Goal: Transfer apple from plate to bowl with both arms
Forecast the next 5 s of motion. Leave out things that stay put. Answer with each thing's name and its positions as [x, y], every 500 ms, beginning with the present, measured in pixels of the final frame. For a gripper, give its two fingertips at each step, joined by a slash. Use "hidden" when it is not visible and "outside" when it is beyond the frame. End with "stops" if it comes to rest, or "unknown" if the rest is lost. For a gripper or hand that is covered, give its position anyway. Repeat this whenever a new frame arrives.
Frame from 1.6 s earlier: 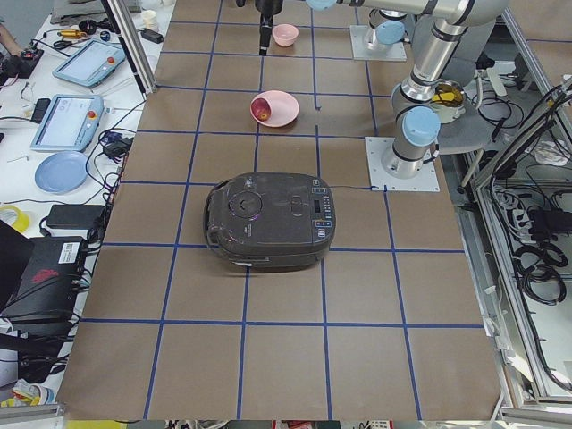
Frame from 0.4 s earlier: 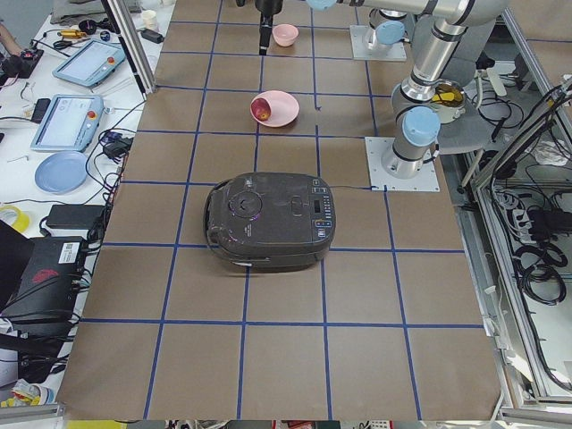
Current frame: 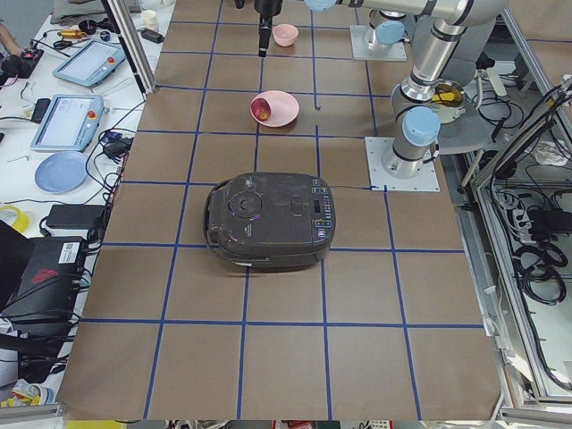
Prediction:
red apple: [261, 109] [261, 109] [261, 109] [261, 109] [261, 109] [261, 109] [261, 109] [261, 108] [258, 93] [255, 78] [253, 66]
robot's left gripper: [262, 58]/[263, 40] [262, 58]/[263, 41] [263, 59]/[264, 41] [262, 61]/[262, 44] [263, 84]/[255, 68] [266, 103]/[256, 89] [265, 112]/[257, 99] [264, 116]/[255, 103] [259, 109]/[253, 98] [254, 88]/[249, 77] [256, 70]/[251, 59]
robot's right gripper: outside outside outside outside outside outside [269, 9]/[270, 2] [280, 29]/[279, 22] [288, 41]/[286, 34] [285, 38]/[284, 36] [277, 32]/[277, 32]

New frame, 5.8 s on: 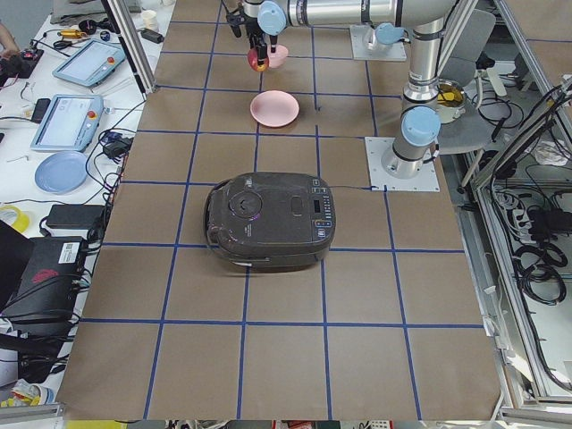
red apple: [257, 60] [259, 61] [263, 61] [269, 55] [275, 52] [277, 58] [278, 62] stops
robot's left gripper: [260, 67]/[254, 55] [263, 69]/[255, 59] [266, 69]/[257, 59] [272, 59]/[261, 50] [282, 59]/[272, 52] [284, 64]/[273, 57] [284, 69]/[274, 62] [283, 67]/[271, 58] [268, 52]/[257, 37] [260, 36]/[256, 20] [267, 48]/[268, 32]
robot's right gripper: [275, 56]/[275, 56] [279, 62]/[279, 62] [271, 53]/[271, 46] [263, 19]/[264, 8] [265, 0]/outside outside outside outside outside outside outside

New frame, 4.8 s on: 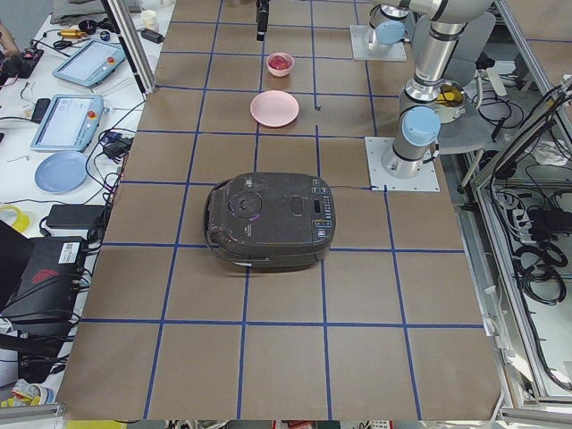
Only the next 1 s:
robot's left gripper: [260, 42]/[259, 26] [271, 55]/[272, 39] [269, 59]/[269, 41]

